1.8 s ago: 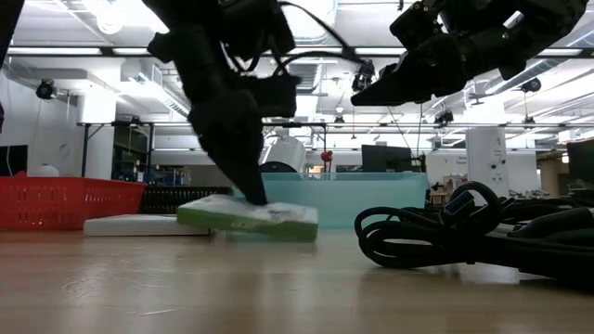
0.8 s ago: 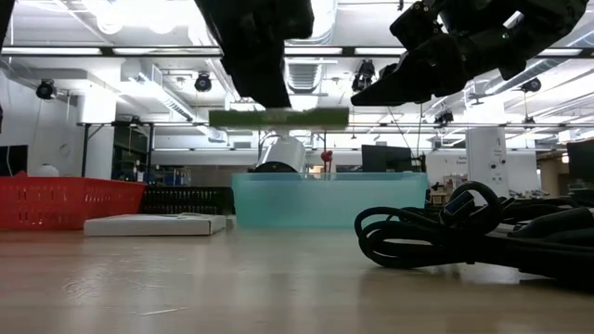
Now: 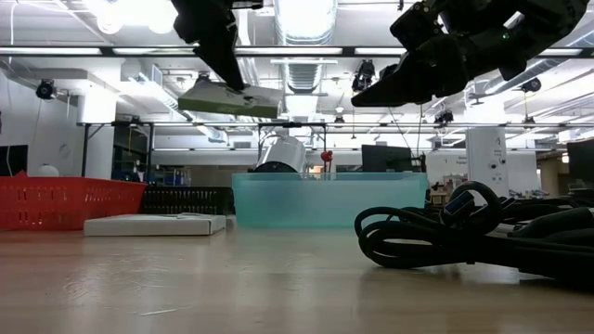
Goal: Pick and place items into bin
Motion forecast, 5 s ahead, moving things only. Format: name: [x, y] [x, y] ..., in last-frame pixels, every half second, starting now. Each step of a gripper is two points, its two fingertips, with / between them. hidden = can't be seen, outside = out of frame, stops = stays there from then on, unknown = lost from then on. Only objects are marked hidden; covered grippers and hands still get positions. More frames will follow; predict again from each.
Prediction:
green and white box: [230, 99] [222, 120] [212, 143] [206, 158] [192, 175] [192, 180] [190, 194] [189, 203] stops
robot's left gripper: [240, 91]/[240, 91] [231, 106]/[231, 106] [210, 135]/[210, 135] [215, 147]/[215, 147] [205, 167]/[205, 167] [205, 170]/[205, 171] [209, 164]/[208, 167] [232, 147]/[234, 143] [218, 181]/[215, 182] [203, 214]/[199, 217] [203, 203]/[199, 205]
robot's right gripper: [356, 101]/[350, 104] [357, 104]/[351, 107] [361, 110]/[354, 113] stops

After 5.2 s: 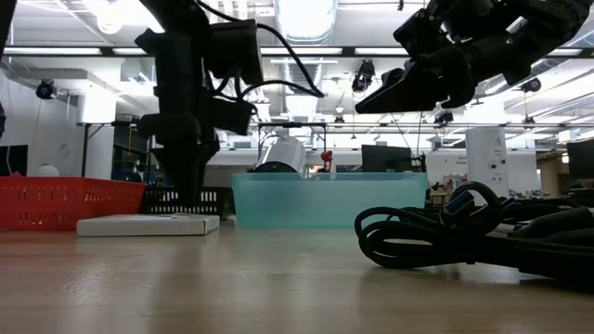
flat white box: [148, 225] [146, 225] [147, 225] [161, 208] [179, 167] [191, 159] [192, 174] [194, 186] [196, 193] stops
robot's left gripper: [196, 205]/[192, 207] [187, 217]/[181, 219] [182, 239]/[177, 241] [191, 204]/[190, 204] [213, 148]/[213, 148] [208, 148]/[208, 148] [218, 162]/[218, 162] [218, 171]/[218, 172] [225, 157]/[225, 162] [234, 102]/[235, 98] [213, 58]/[208, 50]
robot's right gripper: [361, 111]/[354, 112] [361, 111]/[354, 112] [361, 111]/[354, 111] [361, 110]/[354, 111] [361, 110]/[354, 111] [361, 111]/[354, 112] [361, 112]/[354, 112] [362, 112]/[354, 112] [362, 113]/[355, 113] [363, 114]/[356, 114] [369, 74]/[357, 76]

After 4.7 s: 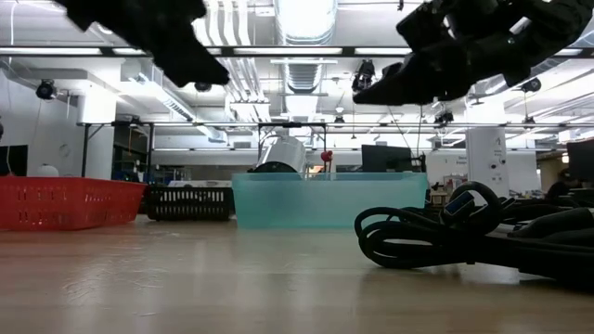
black cable with red tie: [484, 215] [484, 215] [484, 215] [484, 215] [484, 215] [482, 215] [467, 201] [387, 120] [358, 128] [348, 163] [343, 197]
robot's left gripper: [229, 83]/[227, 77] [198, 81]/[192, 74] [187, 81]/[180, 76] [188, 73]/[181, 68] [191, 76]/[184, 71] [191, 78]/[184, 73] stops
robot's right gripper: [358, 99]/[351, 101] [377, 53]/[362, 57] [362, 64]/[365, 81] [425, 129]/[439, 143] [430, 201]/[446, 207] [430, 229]/[443, 231] [443, 219]/[444, 219] [352, 110]/[352, 110] [330, 119]/[330, 119] [322, 163]/[322, 163] [319, 173]/[319, 170]

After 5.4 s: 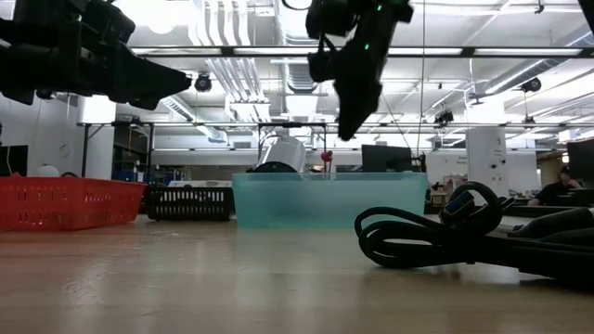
coiled white cable: [529, 230] [529, 230] [529, 230] [529, 230] [529, 230] [529, 230] [483, 190] [368, 146] [375, 160] hidden hidden
robot's right gripper: [343, 138]/[345, 141] [420, 113]/[418, 122] [461, 171]/[462, 176] [494, 216]/[494, 220] [501, 239]/[501, 241] [520, 245]/[520, 246] [447, 190]/[447, 190] [353, 144]/[353, 144] [360, 160]/[362, 161] [353, 153]/[363, 157] [393, 122]/[379, 126]

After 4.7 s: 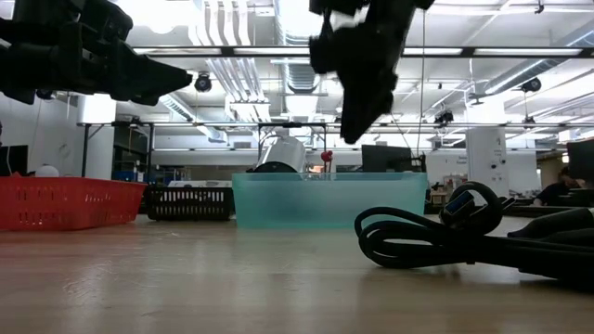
black cable with blue USB plug: [475, 216] [475, 216] [475, 216] [475, 216] [475, 216] [475, 216] [477, 217] [469, 219] [462, 219] [455, 219] [444, 218]
black braided USB cable: [492, 246] [492, 246] [492, 246] [492, 246] [492, 246] [492, 246] [492, 247] [486, 249] [483, 250] [478, 250] [471, 250]
robot's right gripper: [346, 139]/[349, 144] [427, 115]/[403, 119] [445, 151]/[412, 153] [457, 199]/[423, 197] [463, 226]/[432, 222] [462, 229]/[441, 226] [448, 226]/[430, 223] [451, 255]/[432, 251] [429, 247]/[428, 246] [399, 210]/[399, 210] [392, 188]/[388, 187]

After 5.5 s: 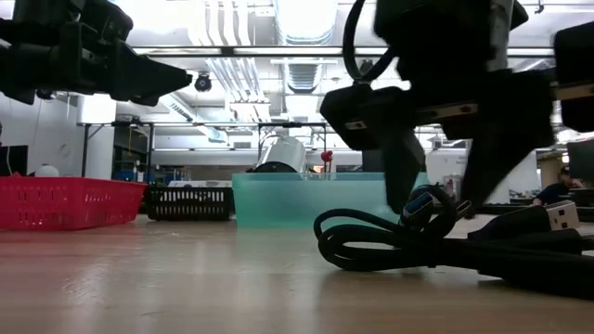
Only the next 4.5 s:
black cable with blue USB plug: [432, 218] [438, 217] [363, 165] [313, 132] [311, 193] [311, 208] [311, 212] stops
black braided USB cable: [464, 250] [464, 250] [464, 250] [464, 250] [464, 250] [464, 250] [464, 250] [464, 250] [470, 253] [366, 127]
robot's right gripper: [449, 216]/[394, 212] [442, 276]/[395, 266] [382, 208]/[379, 208] [314, 115]/[314, 115] [308, 133]/[313, 132] outside/[313, 21] [471, 69]/[429, 108] [549, 253]/[491, 254] [562, 264]/[524, 262] [399, 156]/[398, 156]

